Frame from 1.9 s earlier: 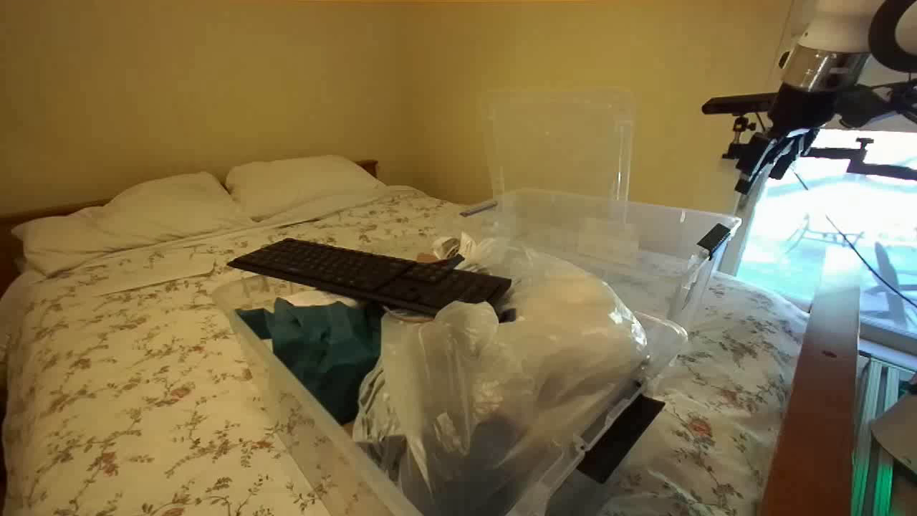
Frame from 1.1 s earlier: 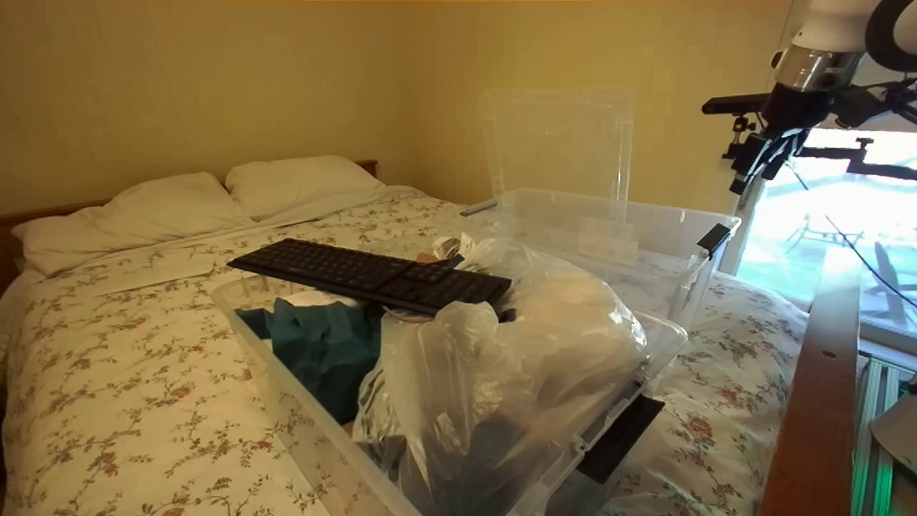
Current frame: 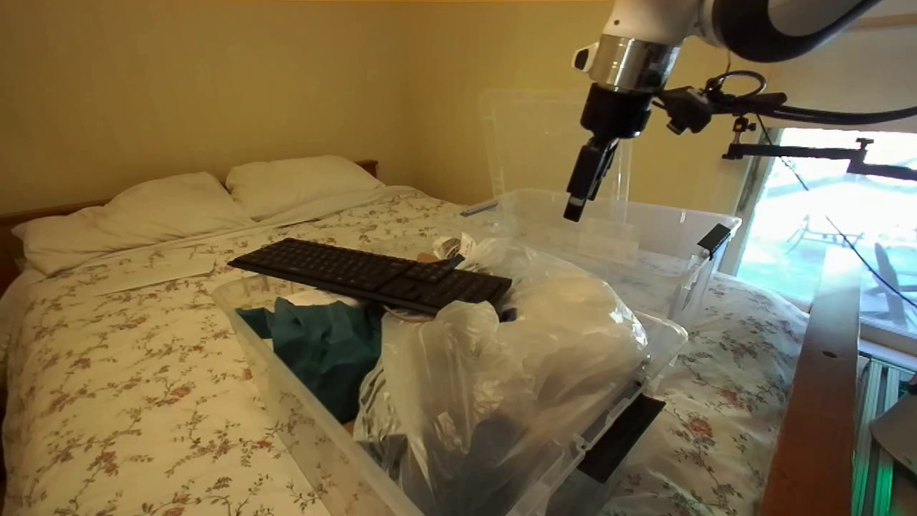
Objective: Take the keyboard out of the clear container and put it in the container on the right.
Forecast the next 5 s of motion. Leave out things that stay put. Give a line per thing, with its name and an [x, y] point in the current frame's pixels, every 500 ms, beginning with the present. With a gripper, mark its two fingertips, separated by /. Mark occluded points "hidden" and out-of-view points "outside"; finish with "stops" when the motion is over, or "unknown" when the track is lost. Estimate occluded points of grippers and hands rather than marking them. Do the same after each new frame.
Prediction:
black keyboard: [371, 275] [371, 275] [371, 275] [371, 275] [371, 275] [356, 279] [330, 286] [304, 292] [305, 237] [304, 154] [350, 86]
gripper: [587, 197]/[571, 217] [552, 202]/[532, 219] [495, 235]/[470, 248] [432, 250]/[401, 248] [421, 270]/[391, 268] [415, 284]/[387, 273] [391, 290]/[378, 281] [359, 274]/[350, 265] [338, 182]/[329, 173] [330, 94]/[319, 85] [365, 13]/[353, 4]

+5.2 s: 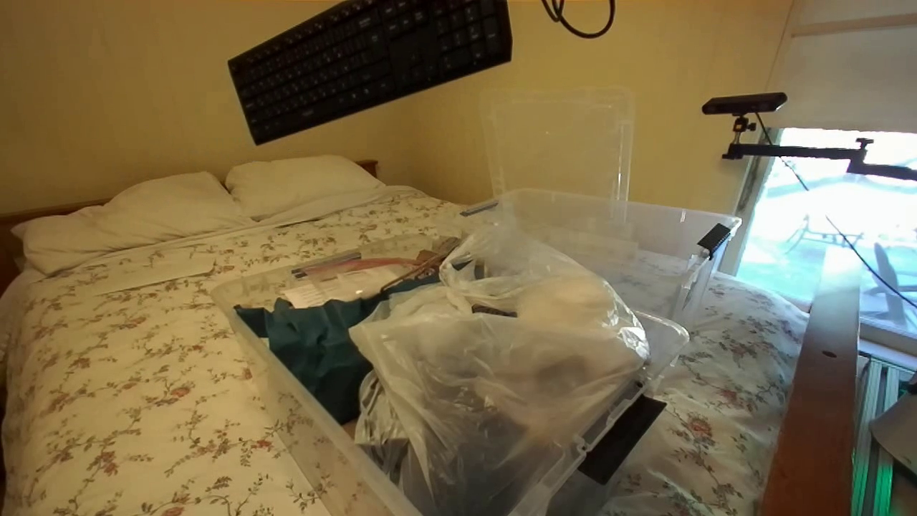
black keyboard: [370, 60] [398, 71] [494, 59] [521, 105] [548, 151] [563, 190] [542, 203] [563, 210] [581, 237] [599, 265] [606, 295]
gripper: outside [407, 17]/[396, 12] [499, 8]/[489, 8] [565, 62]/[555, 64] [569, 124]/[559, 126] [552, 167]/[543, 168] [533, 177]/[525, 177] [547, 187]/[540, 188] [566, 210]/[559, 212] [600, 240]/[593, 243] [635, 246]/[627, 250]

